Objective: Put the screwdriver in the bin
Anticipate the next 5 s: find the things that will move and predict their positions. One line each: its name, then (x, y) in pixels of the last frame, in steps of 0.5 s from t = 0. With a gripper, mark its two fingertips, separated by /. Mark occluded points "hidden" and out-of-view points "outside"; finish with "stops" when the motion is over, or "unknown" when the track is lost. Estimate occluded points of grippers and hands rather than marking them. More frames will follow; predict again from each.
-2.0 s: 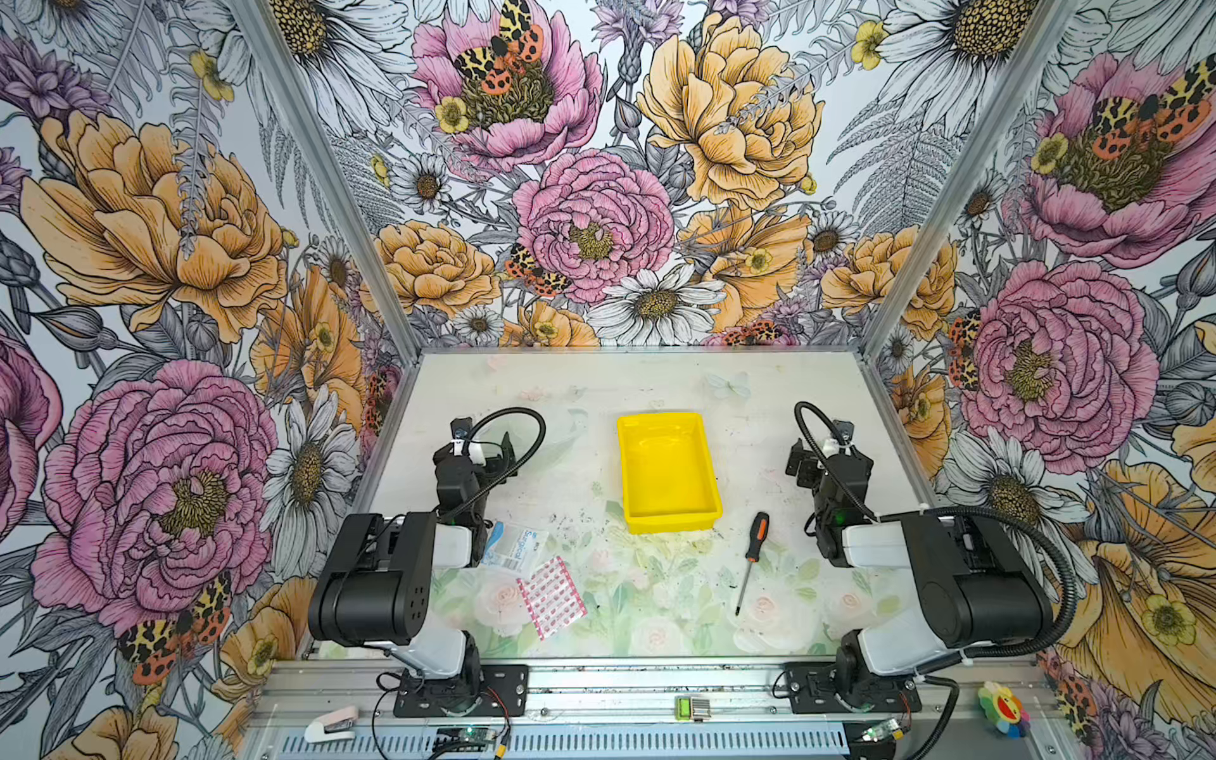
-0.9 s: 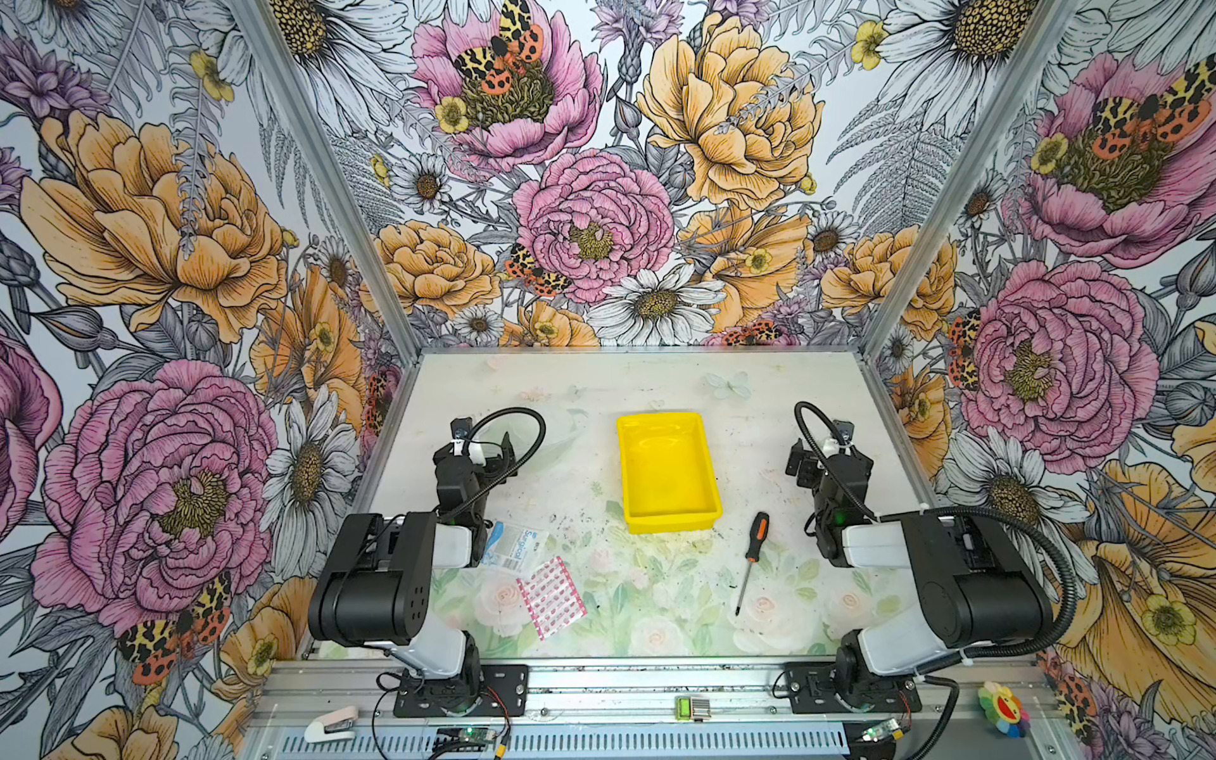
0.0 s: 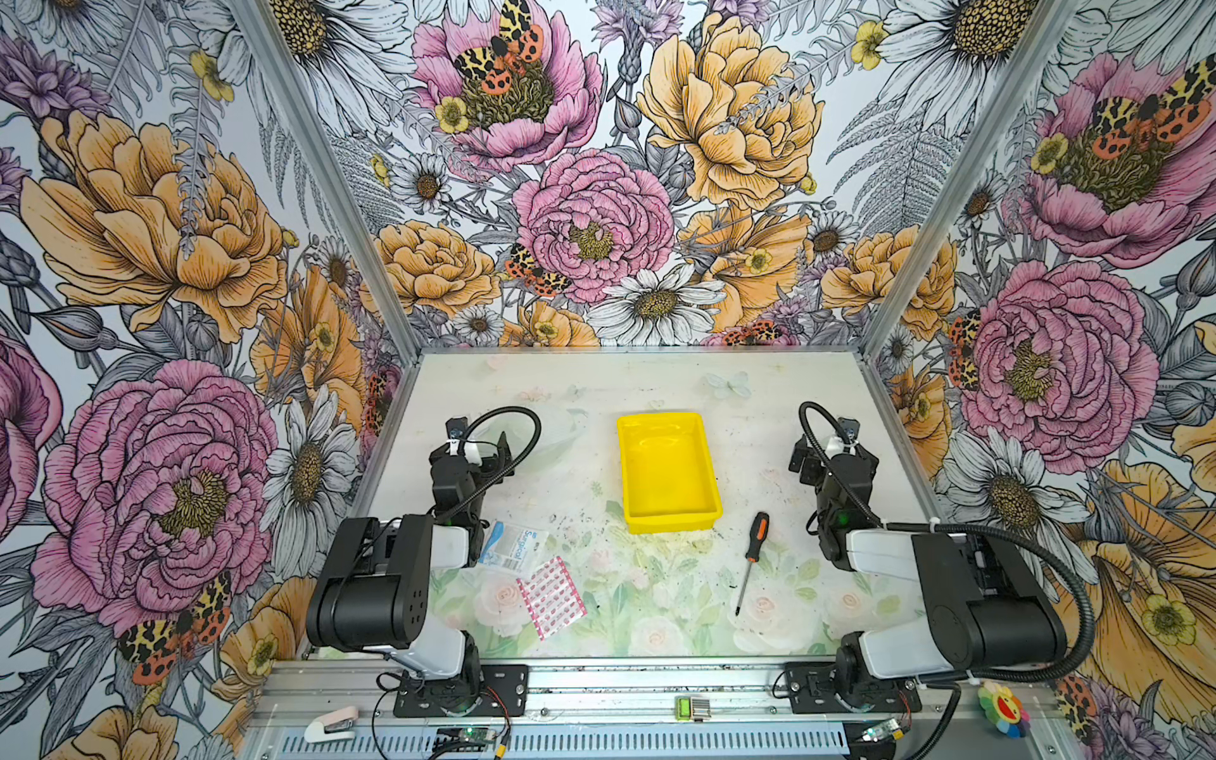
black and orange screwdriver: (752, 553) (752, 553) (752, 553) (752, 553) (752, 553) (752, 553) (756, 557) (756, 557) (750, 501) (718, 446) (678, 428)
robot's left gripper: (457, 440)/(504, 435) (429, 422)/(479, 407) (464, 435)/(510, 421) (583, 445)/(626, 459) (649, 484)/(689, 514) (643, 483)/(683, 513) (634, 491)/(675, 520) (627, 494)/(668, 524) (614, 481)/(656, 508) (606, 472)/(647, 495) (597, 466)/(639, 487)
robot's right gripper: (805, 437)/(856, 447) (829, 415)/(882, 434) (805, 468)/(854, 493) (768, 502)/(813, 526) (757, 521)/(795, 539) (751, 533)/(779, 544) (753, 538)/(768, 543) (753, 535)/(768, 540) (748, 475)/(762, 478) (715, 411)/(729, 412) (669, 406)/(682, 406)

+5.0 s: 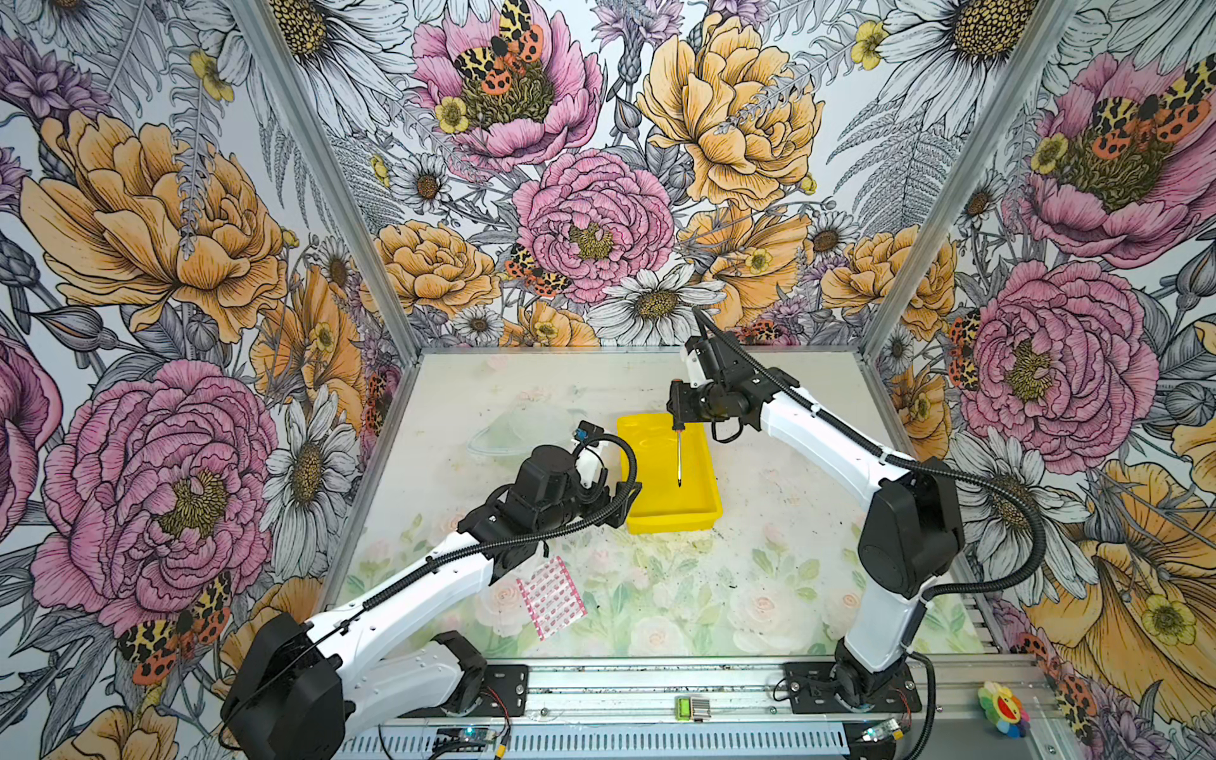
black and orange screwdriver: (678, 427) (669, 451) (667, 464) stops
robot's left gripper: (597, 466)/(639, 487) (593, 465)/(636, 484) (593, 465)/(635, 485) (589, 473)/(631, 493) (587, 474)/(629, 494) (586, 475)/(628, 494) (585, 474)/(627, 493) (584, 474)/(627, 493) (570, 475)/(615, 492) (551, 470)/(599, 484) (505, 456)/(558, 460)
robot's right gripper: (669, 406)/(682, 406) (657, 429)/(670, 429) (656, 445)/(668, 445) (656, 455)/(668, 455) (658, 458)/(670, 458) (658, 458)/(671, 458) (659, 458)/(673, 458) (655, 458)/(678, 457) (655, 450)/(685, 449) (666, 438)/(712, 436) (713, 421)/(765, 418)

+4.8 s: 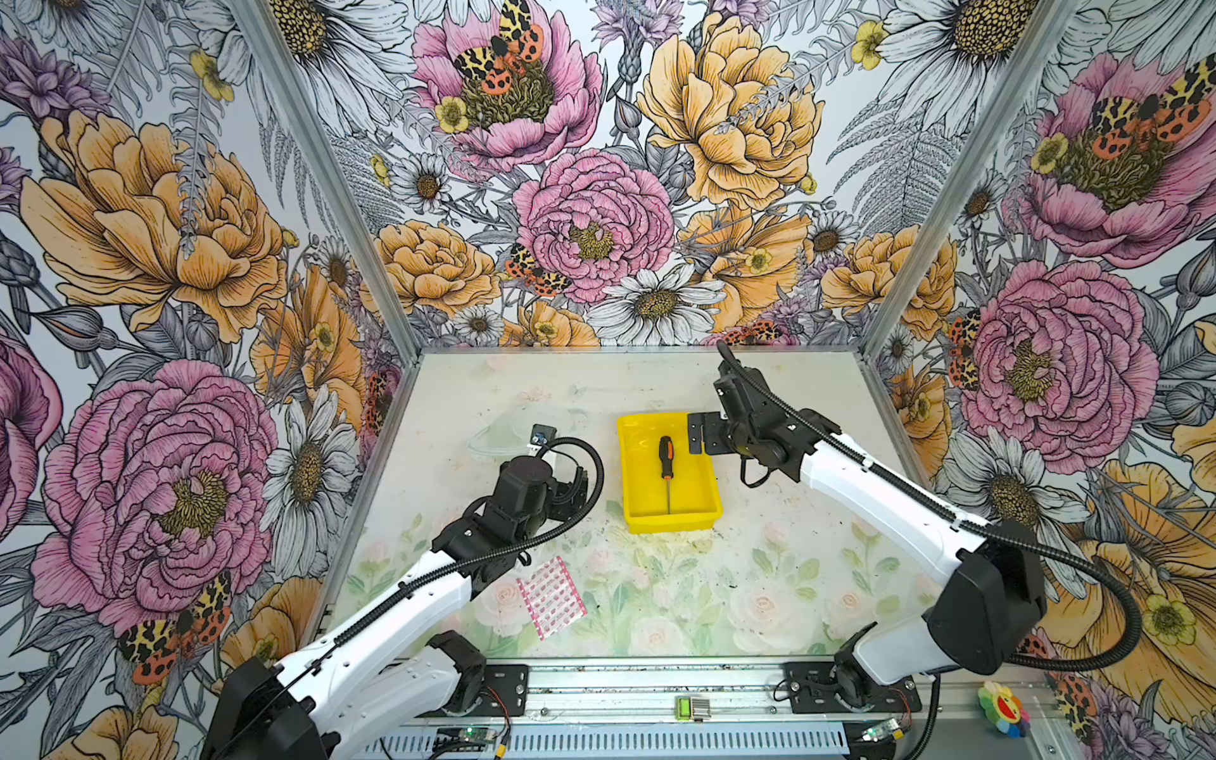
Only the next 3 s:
robot's left gripper: (533, 464)/(584, 475) (469, 467)/(523, 464) (440, 469)/(494, 463) (441, 466)/(492, 458) (452, 443)/(500, 436) stops
robot's right gripper: (690, 429)/(740, 425) (774, 428)/(829, 436) (804, 457)/(859, 465) (806, 452)/(858, 462) (806, 441)/(856, 451) stops

